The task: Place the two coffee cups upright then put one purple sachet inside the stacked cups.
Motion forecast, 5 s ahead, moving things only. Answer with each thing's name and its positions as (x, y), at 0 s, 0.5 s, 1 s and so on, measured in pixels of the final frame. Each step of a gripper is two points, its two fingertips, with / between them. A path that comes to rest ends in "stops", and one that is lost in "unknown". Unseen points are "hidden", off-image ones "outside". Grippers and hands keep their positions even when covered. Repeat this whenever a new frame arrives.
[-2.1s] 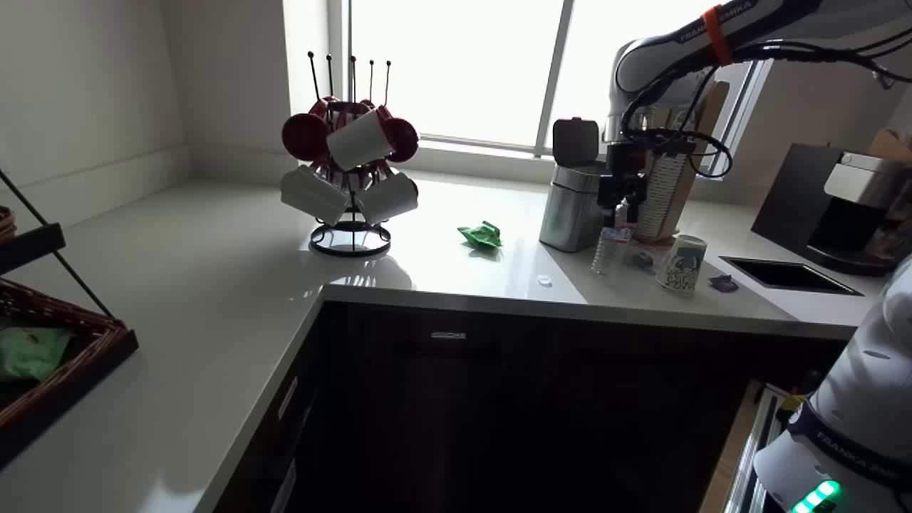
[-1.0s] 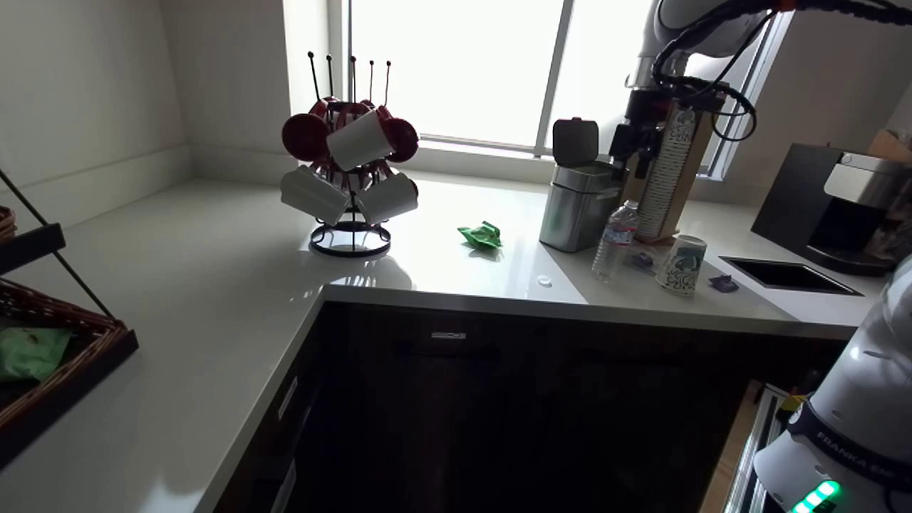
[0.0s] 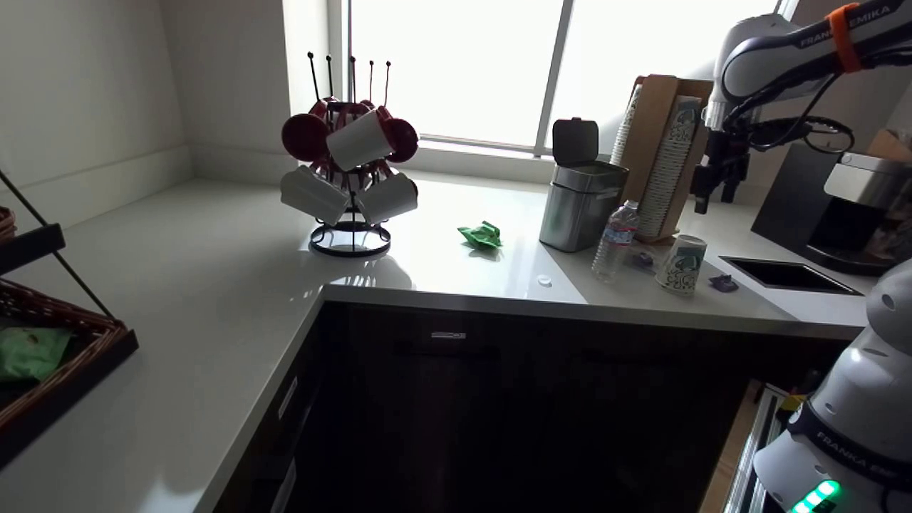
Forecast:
stacked patterned paper coffee cups: (681, 265) (682, 265) (693, 265) (707, 265) (706, 266) (703, 269) stops
gripper: (725, 202)/(701, 212) (721, 227)/(696, 237) (737, 240)/(710, 250) (770, 248)/(739, 258) (782, 260)/(747, 270) (773, 260)/(739, 270) (769, 244)/(729, 246) (744, 237)/(702, 232) (709, 238)/(670, 232) (698, 246)/(660, 241) (700, 252)/(671, 250)

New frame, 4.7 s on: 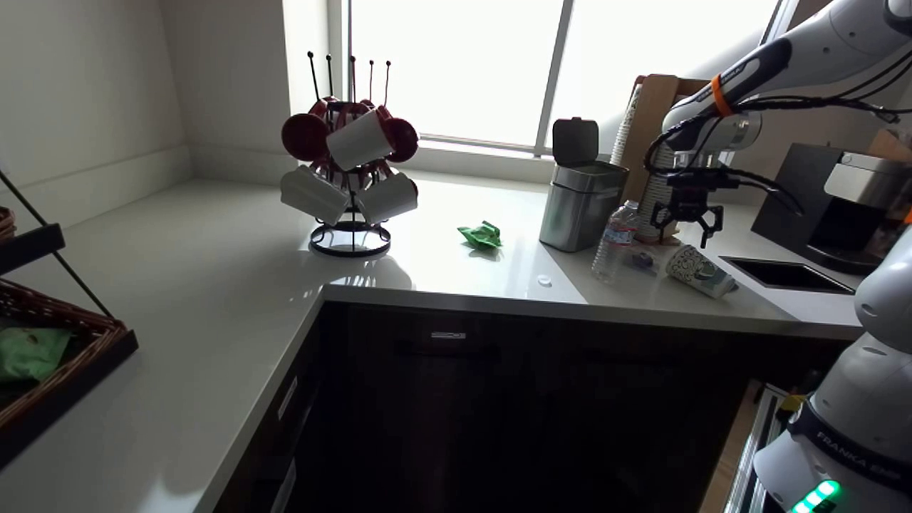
stacked patterned paper coffee cups: (700, 272) (700, 272) (691, 268) (674, 252) (678, 252) (683, 253) (686, 249) (682, 254) stops
gripper: (701, 248)/(662, 245) (697, 251)/(678, 251) (686, 242)/(681, 242) (691, 227)/(686, 227) (699, 231)/(694, 231) (706, 236)/(704, 236) (712, 230)/(710, 230) (706, 239)/(704, 239) stops

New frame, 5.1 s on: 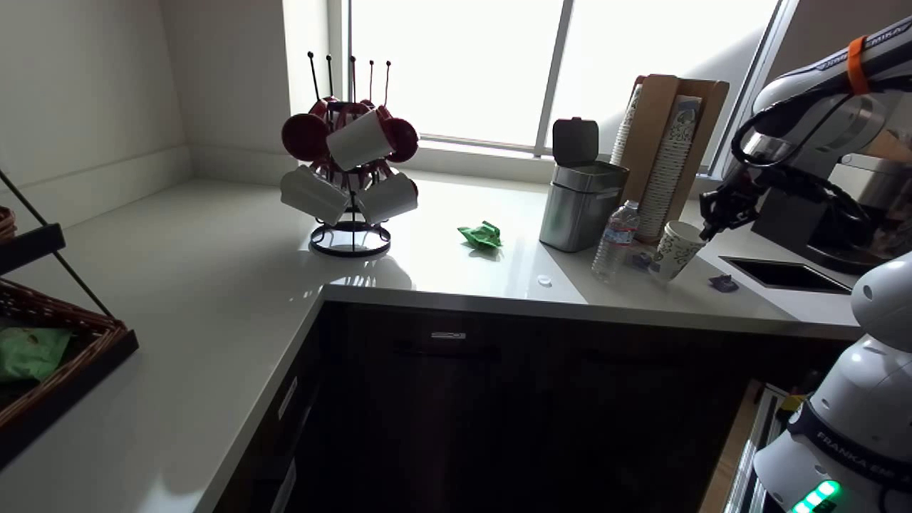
purple sachet: (724, 284) (724, 284) (724, 284) (724, 284) (724, 284) (724, 284) (724, 284) (723, 283) (722, 283) (722, 279) (728, 262)
gripper: (705, 240)/(703, 240) (708, 242)/(706, 241) (722, 241)/(701, 234) (763, 253)/(721, 244) (782, 271)/(736, 260) (771, 267)/(728, 256) (760, 273)/(717, 262) (752, 280)/(712, 268) (733, 285)/(710, 277) (722, 280)/(721, 280) (729, 262)/(728, 262)

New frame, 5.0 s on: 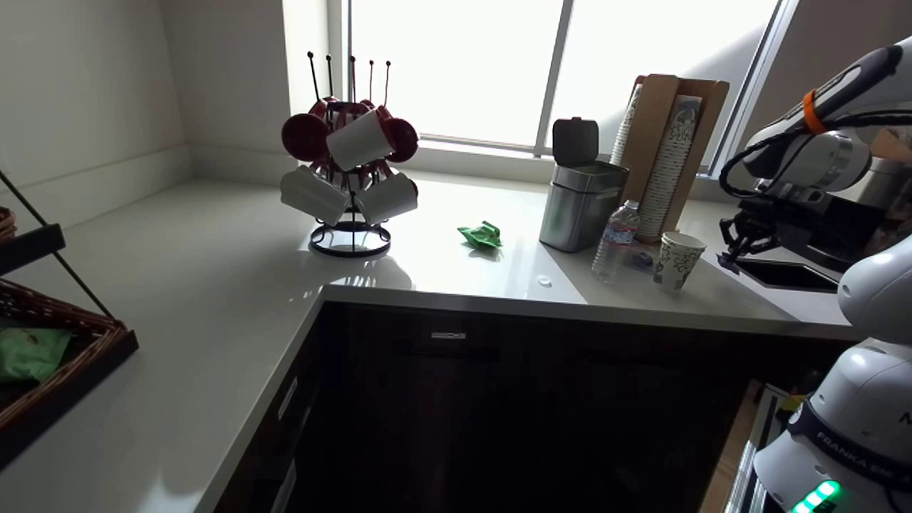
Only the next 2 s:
purple sachet: (728, 262) (712, 229) (697, 206) (695, 208) hidden
gripper: (729, 262)/(728, 262) (724, 224)/(724, 224) (698, 208)/(698, 208) (699, 213)/(692, 211) (708, 210)/(680, 203)

